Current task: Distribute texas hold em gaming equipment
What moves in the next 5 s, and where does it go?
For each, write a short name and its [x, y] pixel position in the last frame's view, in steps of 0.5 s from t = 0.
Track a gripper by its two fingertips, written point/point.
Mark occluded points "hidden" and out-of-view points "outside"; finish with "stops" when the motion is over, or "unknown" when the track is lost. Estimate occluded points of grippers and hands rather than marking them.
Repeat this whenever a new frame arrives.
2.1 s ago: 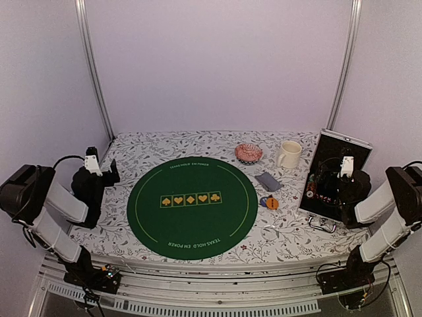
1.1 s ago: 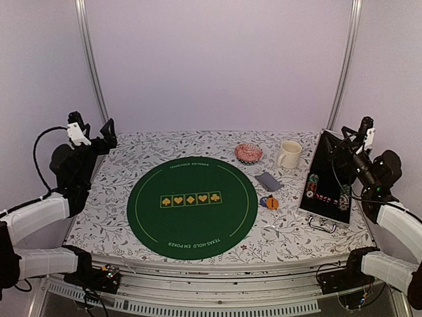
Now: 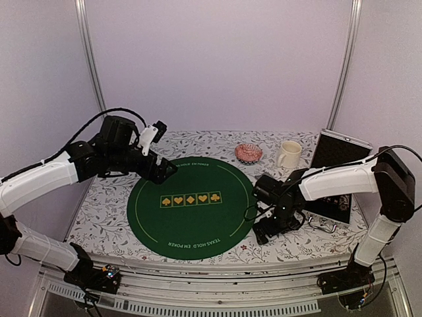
clear round dealer button: hidden [269, 233] [248, 208] [230, 185] [236, 189] stops
robot's left gripper: [157, 157]/[177, 170] [146, 156]/[168, 171] [144, 154]/[166, 169] [142, 154]/[164, 168] [141, 153]/[164, 167] [141, 153]/[163, 168] [142, 154]/[164, 168] stops
robot's right gripper: [259, 243]/[282, 232] [261, 238]/[276, 231] [243, 220]/[258, 213] [226, 187]/[238, 181] [232, 194]/[244, 187] [226, 194]/[245, 183] [254, 151]/[273, 144] [269, 189]/[289, 184] [270, 196]/[291, 193] [266, 199]/[287, 195] [266, 204]/[283, 200]

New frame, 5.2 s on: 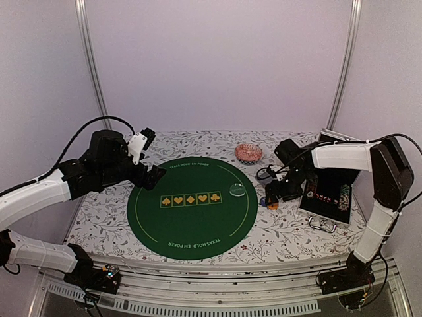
orange big blind button: [272, 203] [272, 205] [274, 208] [275, 210] [275, 212] stops
robot's left gripper: [143, 156]/[165, 171] [143, 156]/[165, 171] [143, 156]/[165, 171] [144, 156]/[165, 171] [143, 156]/[165, 171] [144, 156]/[165, 171] [165, 164]/[182, 182] [238, 181]/[249, 205] [257, 191]/[262, 211] [250, 195]/[253, 211] [253, 195]/[253, 207]
robot's right gripper: [266, 204]/[283, 201] [263, 205]/[279, 201] [264, 207]/[278, 203] [266, 208]/[277, 204] [265, 207]/[278, 203] [260, 200]/[273, 197] [261, 200]/[272, 198] [273, 198]/[283, 197] [271, 194]/[279, 195] [268, 197]/[273, 198] [267, 202]/[272, 203]

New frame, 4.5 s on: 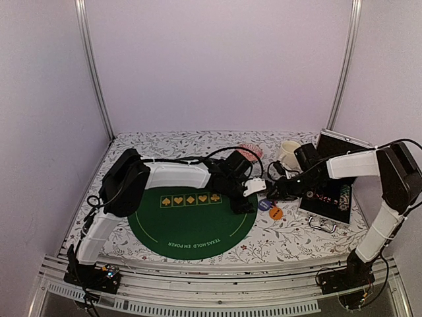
purple small blind button: [264, 205] [264, 205] [264, 205] [263, 205] [262, 203] [262, 202] [262, 201] [262, 201] [262, 201] [262, 199] [263, 184]
robot's left gripper: [250, 195]/[253, 211] [253, 195]/[253, 207] [255, 196]/[255, 206] [256, 198]/[255, 205] [256, 192]/[255, 206] [257, 191]/[256, 205] [257, 190]/[256, 205] [257, 190]/[256, 205] [257, 191]/[256, 205] [257, 191]/[257, 205] [239, 177]/[242, 196]
robot's right gripper: [268, 197]/[273, 198] [267, 202]/[272, 203] [266, 201]/[270, 202] [265, 199]/[269, 200] [264, 196]/[267, 198] [262, 192]/[266, 193] [265, 193]/[269, 195] [265, 199]/[269, 200] [261, 198]/[264, 200] [263, 199]/[264, 199] [270, 179]/[271, 179]

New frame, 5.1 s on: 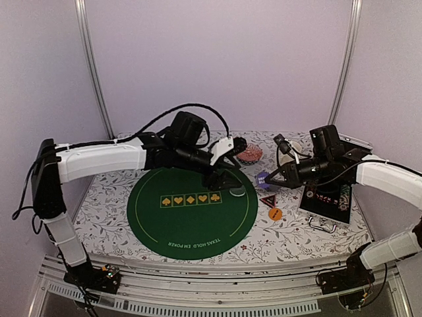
purple small blind button: [264, 180] [247, 192] [243, 192] [212, 181] [175, 176] [154, 187] [144, 193] stops
robot's left gripper: [239, 169]/[241, 186] [234, 188]/[231, 196] [238, 193]/[237, 195] [230, 185]/[230, 185] [159, 188]/[159, 188] [144, 194]/[144, 194] [138, 197]/[144, 192] [124, 191]/[137, 182] [124, 179]/[141, 172] stops
robot's right gripper: [266, 181]/[266, 181] [251, 194]/[251, 193] [245, 192]/[245, 192] [245, 193]/[250, 178] [249, 192]/[261, 177] [249, 192]/[262, 178] [258, 194]/[278, 185] [265, 201]/[288, 194] [263, 216]/[287, 210] [266, 215]/[282, 212] [266, 214]/[280, 211]

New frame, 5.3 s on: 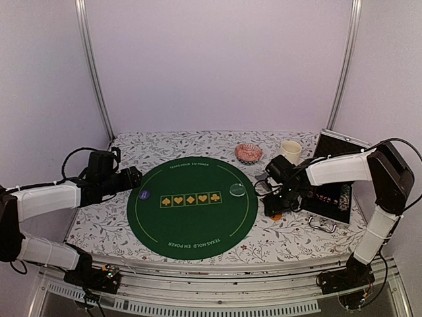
orange big blind button: [275, 214] [276, 215] [276, 219] [205, 222] [204, 233] [204, 238] stops
robot's left gripper: [124, 180]/[141, 175] [124, 180]/[142, 175] [124, 180]/[141, 175] [123, 179]/[141, 175] [121, 177]/[139, 172] [125, 173]/[143, 169] [155, 157]/[174, 160] [186, 177]/[204, 188] [167, 167]/[187, 182] [153, 157]/[176, 169] [152, 158]/[175, 170]
robot's right gripper: [266, 215]/[280, 211] [270, 215]/[281, 213] [269, 219]/[280, 216] [197, 221]/[209, 216] [188, 239]/[210, 224] [208, 210]/[231, 195] [264, 173]/[288, 167] [277, 171]/[300, 167] [283, 170]/[306, 169] [283, 169]/[305, 168] [286, 168]/[308, 167]

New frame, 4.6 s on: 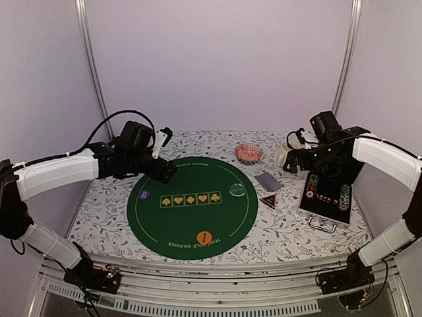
robot's right gripper: [284, 168]/[306, 168] [287, 166]/[309, 165] [296, 168]/[315, 154] [305, 184]/[315, 161] [311, 193]/[319, 171] [311, 198]/[317, 180] [310, 197]/[315, 181] [308, 196]/[313, 181] [308, 200]/[314, 184] [310, 199]/[316, 183] [309, 200]/[313, 189]

